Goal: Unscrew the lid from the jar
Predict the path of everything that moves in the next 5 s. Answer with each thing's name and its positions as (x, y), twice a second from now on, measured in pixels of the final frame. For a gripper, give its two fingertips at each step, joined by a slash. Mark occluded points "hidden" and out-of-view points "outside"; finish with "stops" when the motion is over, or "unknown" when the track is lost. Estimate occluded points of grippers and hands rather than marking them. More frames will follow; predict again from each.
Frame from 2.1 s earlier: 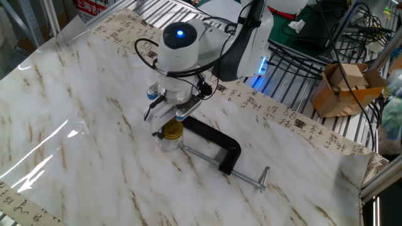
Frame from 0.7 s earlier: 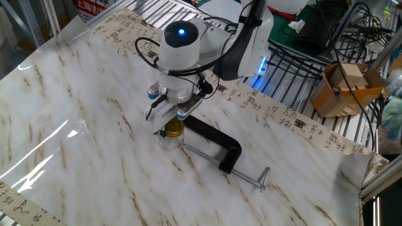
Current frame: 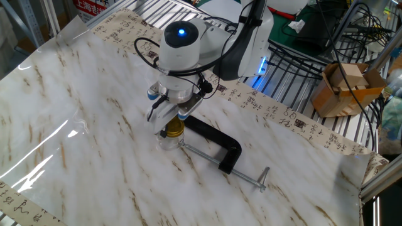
gripper: (179, 121)/(166, 135) (177, 120)/(168, 136) (175, 119)/(170, 137) (174, 119)/(173, 137) (172, 119)/(176, 137) (170, 119)/(178, 136) (168, 119)/(179, 136) (166, 120)/(181, 135) (164, 120)/(181, 133) (167, 119)/(182, 134) (170, 122)/(181, 140)

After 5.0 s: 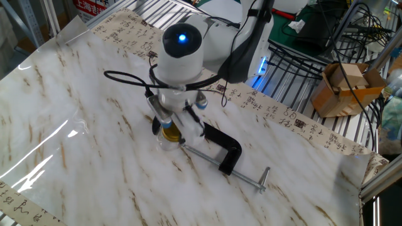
gold jar lid: (173, 132) (175, 147) (171, 156) (171, 161) (171, 166) stops
gripper: (170, 122)/(181, 140) (173, 137)/(183, 156) (168, 146)/(180, 165) (168, 147)/(180, 165) (168, 147)/(180, 165) (170, 144)/(187, 167) (178, 136)/(195, 158) (180, 126)/(198, 148) (177, 119)/(197, 140) stops

